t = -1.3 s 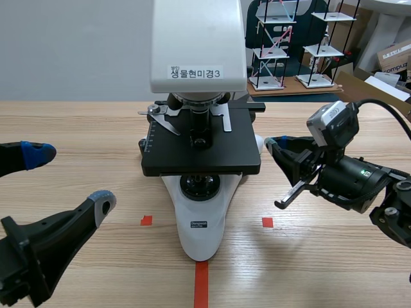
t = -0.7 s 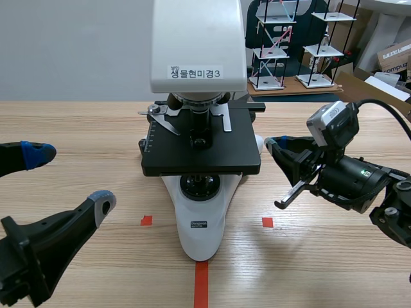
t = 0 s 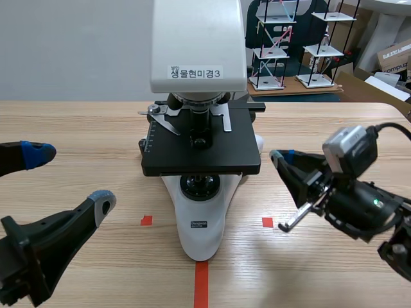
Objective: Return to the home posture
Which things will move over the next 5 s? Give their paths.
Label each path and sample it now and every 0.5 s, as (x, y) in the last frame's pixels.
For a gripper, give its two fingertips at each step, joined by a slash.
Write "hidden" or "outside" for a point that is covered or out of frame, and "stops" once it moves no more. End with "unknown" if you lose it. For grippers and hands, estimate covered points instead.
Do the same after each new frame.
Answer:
right gripper: (272, 154)/(275, 153) (300, 230)/(348, 187) (324, 205)/(383, 148) (326, 202)/(384, 148) (327, 200)/(386, 147) (328, 198)/(387, 146) (324, 201)/(390, 143) stops

